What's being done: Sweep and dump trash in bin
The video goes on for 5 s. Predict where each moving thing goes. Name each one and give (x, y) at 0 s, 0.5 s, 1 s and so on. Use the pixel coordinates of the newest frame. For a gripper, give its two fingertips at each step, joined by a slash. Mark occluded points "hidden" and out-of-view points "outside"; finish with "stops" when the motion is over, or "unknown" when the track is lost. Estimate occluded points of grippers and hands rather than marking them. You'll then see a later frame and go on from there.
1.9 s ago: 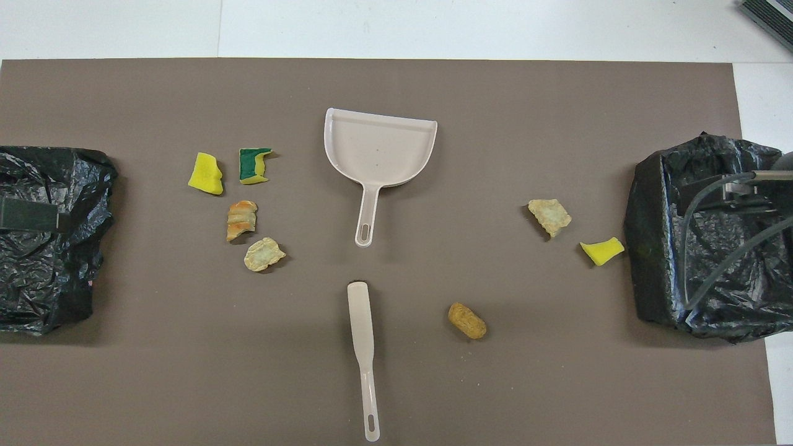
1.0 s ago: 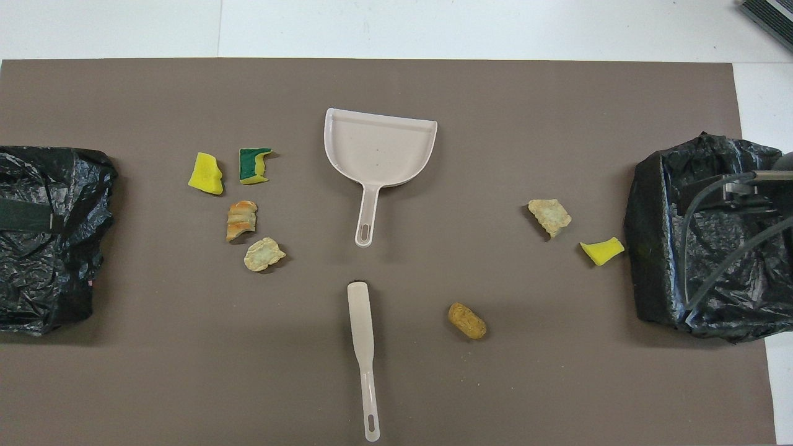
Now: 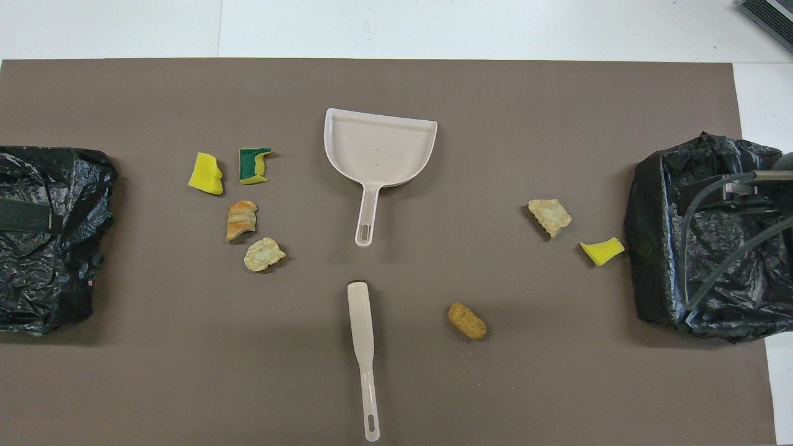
beige hand brush: (363, 357) (363, 357) (363, 357) (363, 357) (363, 357) (363, 357) (363, 357) (357, 356) (301, 338) (203, 288) (148, 215)
robot's left gripper: (58, 224)/outside (126, 220)/(53, 220) (223, 210)/(160, 210) (303, 263)/(247, 260) (359, 329)/(309, 325) (380, 371)/(333, 365) (381, 379)/(350, 377) (369, 379)/(356, 379) (307, 361)/(293, 360) (209, 317)/(193, 317) (149, 239)/(134, 239)
robot's right gripper: (755, 210)/(683, 206) (755, 210)/(683, 206) (757, 210)/(685, 206) (738, 206)/(668, 203) (697, 214)/(631, 216) (610, 201)/(552, 207) (523, 193)/(472, 191) (461, 185)/(412, 175) (411, 186)/(367, 173) (389, 205)/(345, 195) (377, 204)/(362, 201)

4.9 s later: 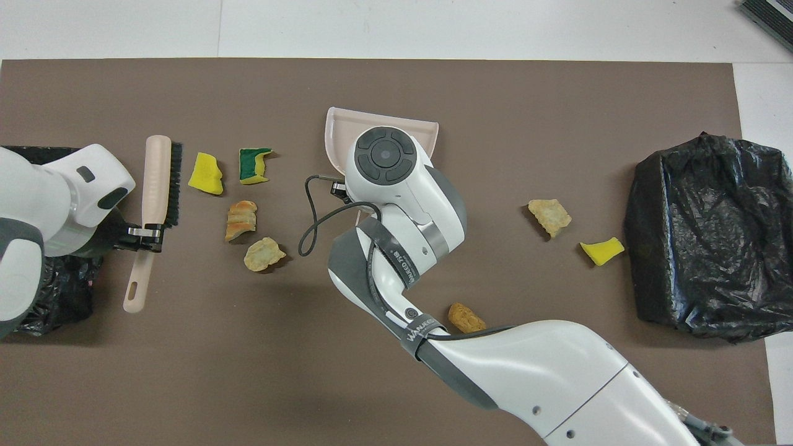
beige dustpan: (379, 159) (378, 159) (370, 161) (377, 160) (413, 199) (419, 208) (416, 216) (415, 221) (415, 221) (411, 222) (409, 223)
beige hand brush: (151, 218) (131, 194) (138, 181) (139, 177) (195, 201) (208, 221) (190, 240) (214, 256) (294, 268) (336, 274) (283, 233)
yellow sponge piece: (206, 175) (206, 175) (206, 175) (206, 175) (224, 177) (252, 191) (264, 199) (286, 199) (320, 189) (338, 187) (340, 187)
green and yellow sponge piece: (254, 165) (254, 165) (254, 165) (254, 165) (254, 165) (267, 168) (279, 169) (287, 170) stops
orange-striped bread piece: (242, 221) (242, 221) (242, 221) (242, 221) (242, 221) (249, 223) (254, 229) (277, 230) (325, 224) (336, 225) (338, 228)
pale rounded bread piece: (264, 255) (264, 255) (264, 255) (264, 255) (264, 255) (264, 256) (266, 257) (284, 265) (326, 282) hidden (347, 291)
robot's left gripper: (159, 246)/(143, 246) (131, 214)/(116, 214) (139, 201)/(125, 201) (156, 203)/(143, 204) (199, 220)/(186, 220) (242, 242)/(229, 241) (178, 234)/(164, 237) (230, 277)/(217, 280) (303, 286)/(291, 287) (347, 295)/(334, 295) (303, 259)/(290, 260)
robot's right gripper: (378, 204)/(361, 200) (380, 206)/(365, 204) (402, 201)/(387, 206) (441, 194)/(431, 206) (463, 203)/(458, 217) (468, 204)/(466, 219) (464, 210)/(464, 225) (464, 212)/(464, 227) stops

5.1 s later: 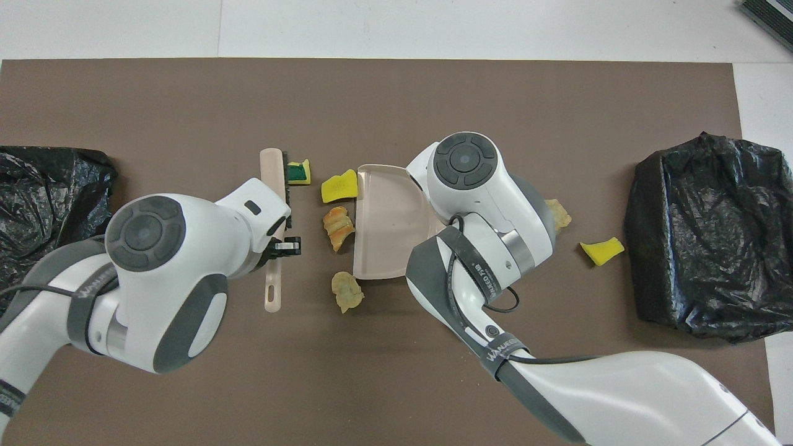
beige dustpan: (409, 223) (415, 222) (422, 225) (424, 228) (422, 228) (426, 223) (434, 230) (442, 249) (439, 264) (426, 262) (420, 257)
beige hand brush: (274, 225) (240, 187) (258, 201) (304, 243) (339, 268) (324, 272) (300, 293) (302, 320) (351, 318) (388, 313) (375, 299)
yellow sponge piece: (339, 187) (339, 187) (340, 187) (360, 195) (386, 197) (398, 192) (405, 201) (410, 222) (408, 237) (396, 233) (392, 223)
green and yellow sponge piece: (291, 170) (291, 170) (302, 182) (340, 216) (377, 239) (390, 238) (399, 246) (410, 266) (424, 279) (436, 275) (431, 262)
orange-striped bread piece: (338, 228) (338, 228) (338, 228) (347, 247) (370, 268) (381, 269) (387, 279) (394, 297) (404, 305) (421, 302) (421, 292)
pale rounded bread piece: (347, 291) (347, 291) (347, 291) (347, 291) (349, 296) (350, 298) (350, 297) (352, 297) (371, 290) (401, 272) (403, 260)
robot's left gripper: (288, 251)/(274, 252) (227, 204)/(214, 201) (253, 215)/(241, 211) (298, 263)/(286, 258) (349, 294)/(337, 290) (332, 275)/(319, 278) (307, 314)/(295, 322) (338, 331)/(326, 338) (378, 335)/(366, 340) (410, 320)/(399, 325) (395, 323)/(382, 326)
robot's right gripper: (459, 213)/(458, 228) (466, 208)/(466, 223) (475, 212)/(476, 227) (475, 215)/(476, 230) (471, 214)/(472, 229) (473, 208)/(474, 223) (491, 207)/(495, 222) (495, 235)/(499, 249) (495, 240)/(500, 254) (471, 248)/(473, 263) (472, 245)/(473, 260)

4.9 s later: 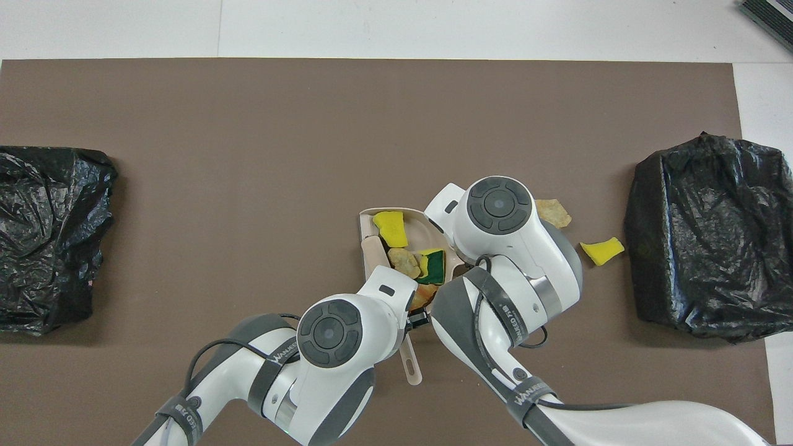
beige dustpan: (419, 260) (424, 249) (475, 221) (568, 192) (723, 199) (792, 237) (792, 248) stops
beige hand brush: (392, 307) (332, 278) (295, 302) (318, 321) (344, 333) stops
yellow sponge piece: (390, 228) (396, 212) (445, 183) (543, 151) (698, 156) (765, 196) (778, 207) (782, 209) (780, 211) (768, 217) (777, 211)
green and yellow sponge piece: (430, 266) (435, 250) (488, 224) (581, 199) (735, 207) (792, 243) hidden hidden hidden (768, 268) hidden
orange-striped bread piece: (421, 295) (421, 284) (473, 260) (561, 233) (710, 242) (773, 278) (751, 280) (686, 224) (680, 215) stops
pale rounded bread piece: (404, 263) (401, 253) (454, 228) (545, 197) (696, 204) (755, 243) (748, 256) (695, 292) stops
robot's left gripper: (408, 322)/(396, 326) (349, 298)/(335, 301) (303, 321)/(288, 321) (338, 345)/(324, 345) (353, 353)/(340, 354) (354, 351)/(341, 352) (356, 350)/(340, 350) (365, 335)/(318, 337) (308, 273)/(256, 282) (233, 258)/(180, 264) (161, 237)/(105, 242)
robot's right gripper: (470, 247)/(472, 262) (481, 234)/(482, 250) (538, 208)/(539, 224) (662, 176)/(661, 193) outside outside outside outside outside outside outside

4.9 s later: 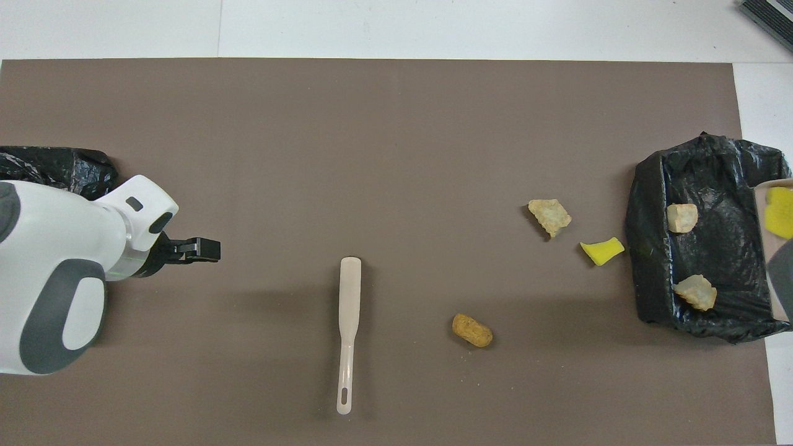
beige dustpan: (792, 249) (792, 244) (792, 240) (786, 234) (675, 221) (564, 197) (489, 174) (425, 160) (395, 158) stops
yellow sponge piece: (782, 212) (756, 212) (742, 219) hidden (742, 219) hidden hidden (742, 219) stops
robot's left gripper: (170, 239)/(116, 244) (114, 223)/(51, 229) (92, 228)/(22, 232) (84, 226)/(13, 230) (77, 221)/(3, 225) (71, 217)/outside (74, 210)/(3, 216) (75, 210)/(4, 216) (75, 200)/(3, 206) (75, 192)/(4, 198) (122, 154)/(56, 162)
robot's right gripper: outside outside outside outside (742, 228)/(735, 247) (624, 238)/(609, 251) (516, 228)/(499, 233) (425, 209)/(409, 209) (400, 200)/(385, 199) (407, 190)/(365, 188) (432, 192)/(380, 189)

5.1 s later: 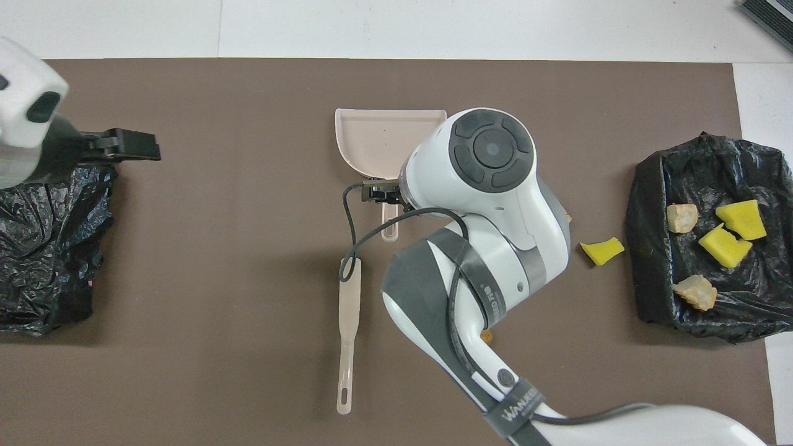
beige dustpan: (390, 159) (390, 159) (390, 159) (390, 159) (390, 159) (390, 158) (380, 150) (358, 136) (284, 164) (286, 223) (311, 249)
beige hand brush: (348, 332) (348, 332) (348, 332) (348, 332) (348, 332) (349, 332) (362, 332) (391, 331) (494, 310) (585, 282) (619, 278)
robot's left gripper: (146, 151)/(82, 158) (265, 138)/(207, 138) (364, 163)/(314, 161) (400, 184)/(353, 182) (412, 203)/(368, 201) (393, 197)/(378, 197) (370, 186)/(355, 183) (314, 184)/(299, 176) (209, 197)/(202, 182) (217, 243)/(214, 227) (261, 274)/(259, 258)
robot's right gripper: (434, 197)/(382, 196) (415, 260)/(361, 258) (389, 321)/(338, 316) (372, 335)/(325, 331) (372, 350)/(332, 348) (366, 357)/(345, 357) (365, 360)/(352, 359) (419, 357)/(405, 355) (515, 330)/(500, 327) (604, 297)/(589, 296) (663, 301)/(649, 301)

